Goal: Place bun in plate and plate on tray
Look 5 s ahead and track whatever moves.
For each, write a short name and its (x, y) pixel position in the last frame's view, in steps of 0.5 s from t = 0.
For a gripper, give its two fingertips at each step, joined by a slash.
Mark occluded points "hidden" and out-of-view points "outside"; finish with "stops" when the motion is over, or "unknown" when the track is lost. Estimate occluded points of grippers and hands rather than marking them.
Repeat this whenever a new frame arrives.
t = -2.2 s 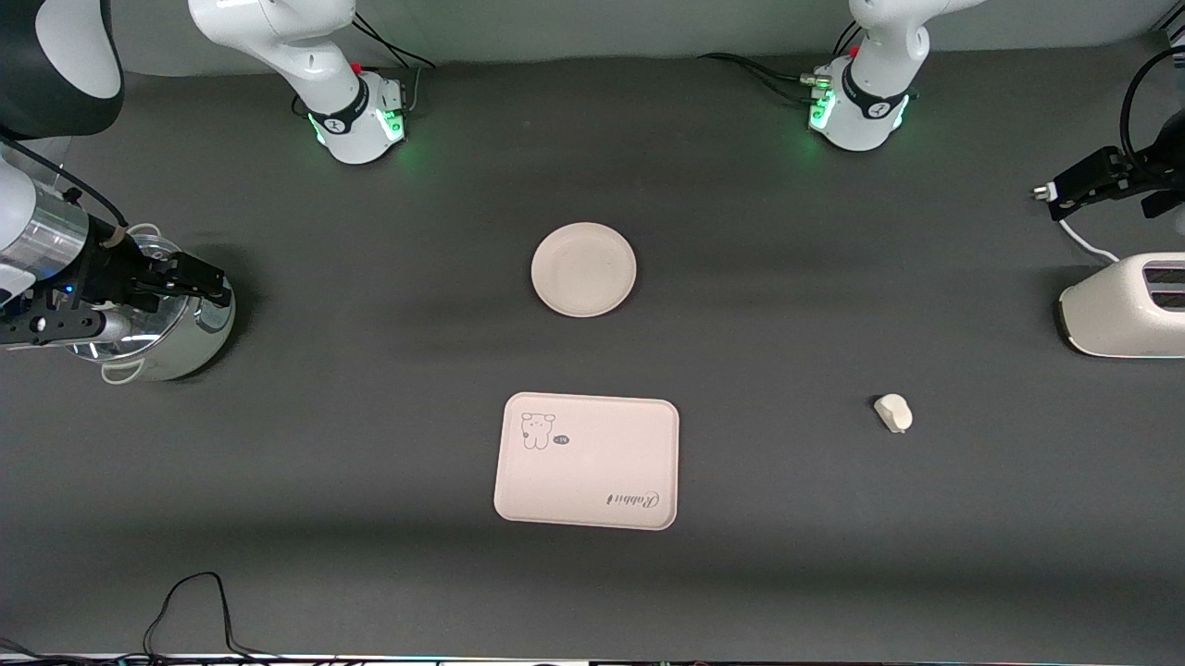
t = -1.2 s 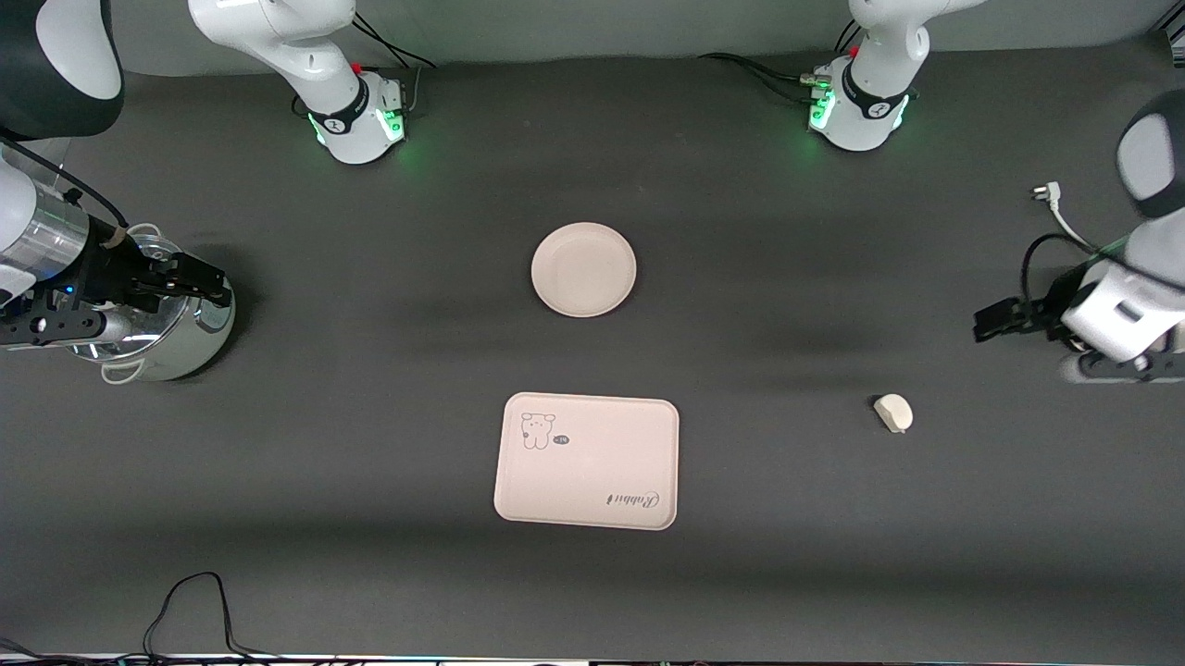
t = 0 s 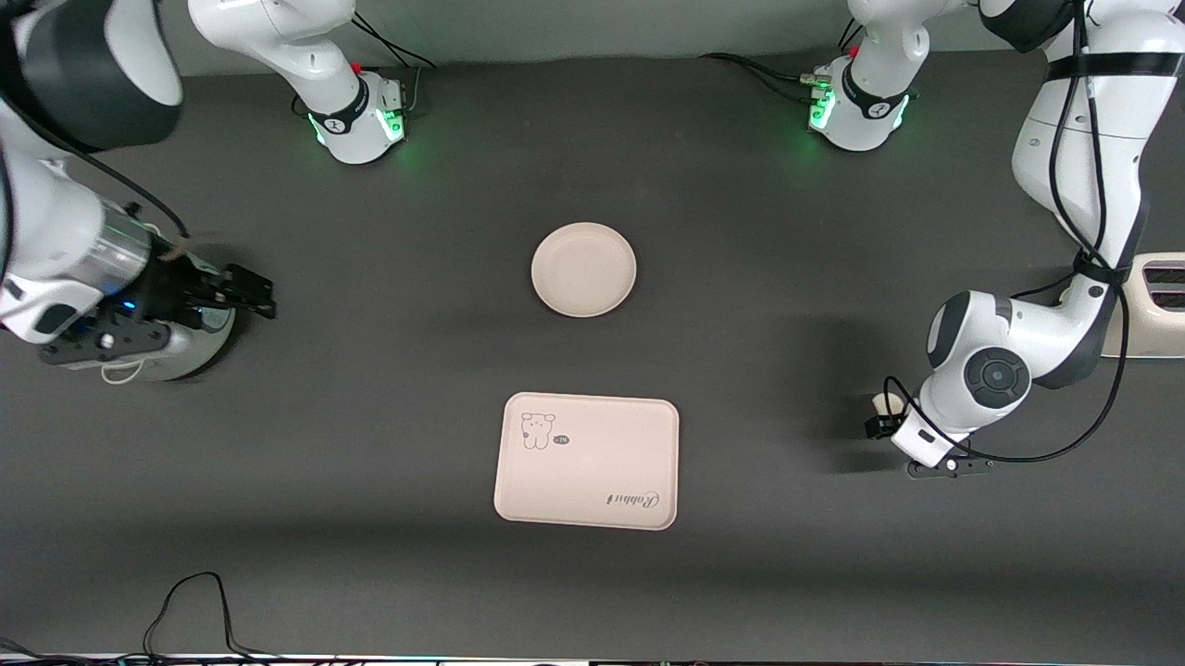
small white bun: (894, 413) hidden hidden (831, 335) hidden hidden hidden hidden hidden (585, 272) (585, 272)
robot's left gripper: (879, 434)/(929, 429) (877, 415)/(927, 411) (890, 408)/(907, 407) (857, 368)/(871, 366) (670, 260)/(684, 255) (580, 243)/(593, 238) (582, 261)/(595, 255) (576, 270)/(609, 255) (595, 290)/(640, 264) (767, 330)/(825, 300) (945, 314)/(1014, 293)
robot's right gripper: (204, 322)/(271, 312) (268, 375)/(335, 369) (269, 382)/(336, 377) (267, 383)/(333, 378) (265, 384)/(331, 379) (262, 384)/(329, 380) (262, 384)/(329, 380) (262, 385)/(329, 381) (272, 385)/(337, 381) (335, 365)/(389, 360) (409, 326)/(456, 322)

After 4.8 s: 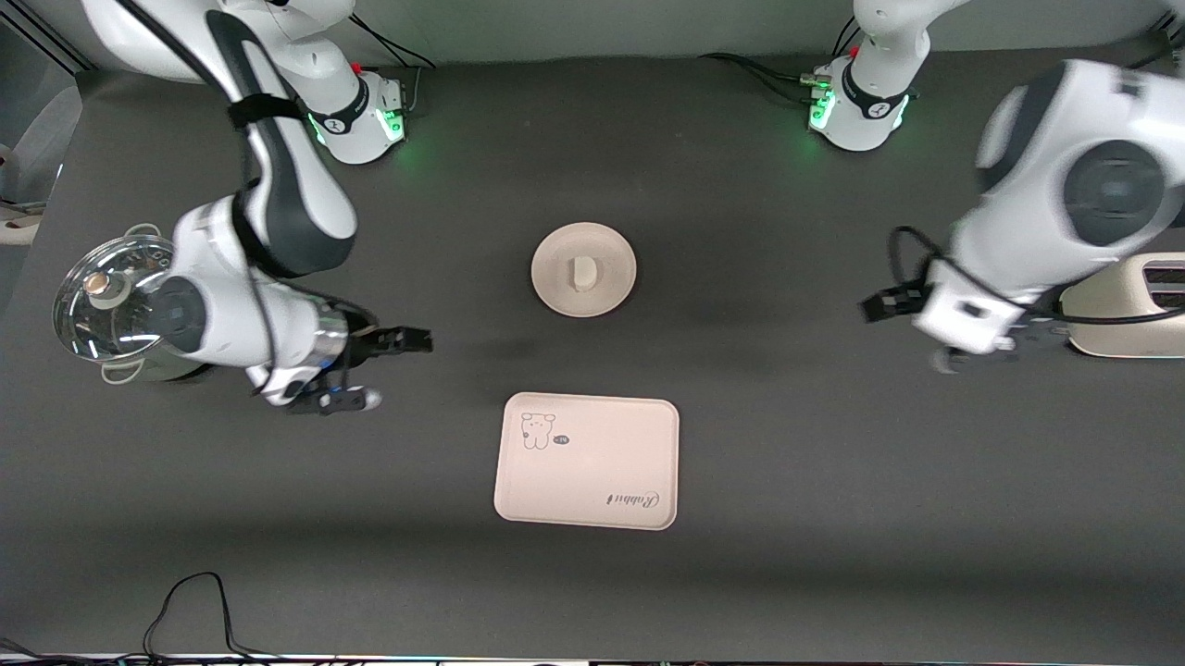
small white bun: (585, 272) (585, 272) (585, 272) (585, 272) (585, 272) (589, 272) (570, 278) (540, 286) (510, 293) (539, 351) (574, 413)
round cream plate: (583, 268) (583, 268) (583, 268) (583, 268) (583, 268) (589, 268) (569, 273) (537, 281) (506, 288) (536, 346) (572, 409)
robot's left gripper: (874, 315)/(940, 294) (999, 298)/(1073, 283) (1048, 296)/(1125, 285) (1050, 290)/(1130, 281) (1022, 280)/(1100, 274) (1040, 227)/(1123, 224) (1018, 242)/(1098, 243) (1007, 261)/(1085, 263) stops
robot's right gripper: (378, 350)/(428, 346) (430, 302)/(475, 298) (499, 278)/(542, 271) (516, 280)/(558, 276) (523, 283)/(563, 281) (534, 284)/(558, 282) (545, 283)/(549, 283) (509, 283)/(512, 282) (445, 290)/(448, 290) (457, 339)/(460, 339) (510, 424)/(512, 424)

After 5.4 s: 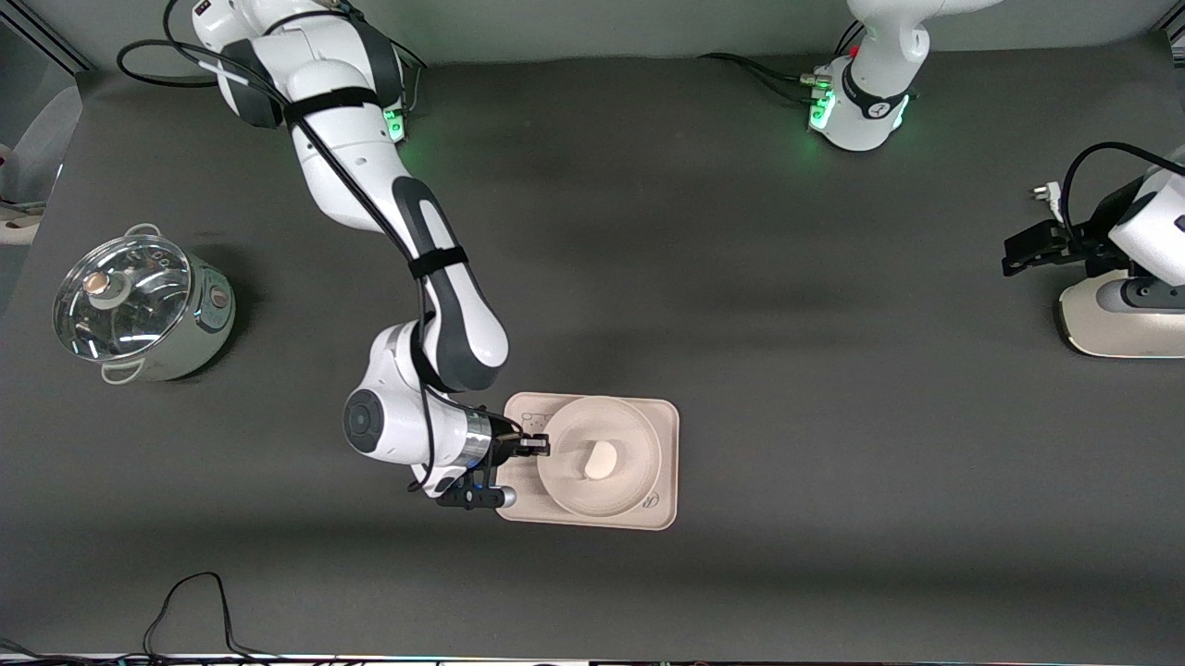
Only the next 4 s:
robot's right gripper: (543, 449)/(546, 449) (536, 454)/(538, 454) (522, 455)/(552, 456) (450, 439)/(501, 432) (305, 373)/(369, 361) (263, 362)/(329, 353) (235, 351)/(301, 344) (179, 298)/(243, 291) (169, 286)/(233, 280)

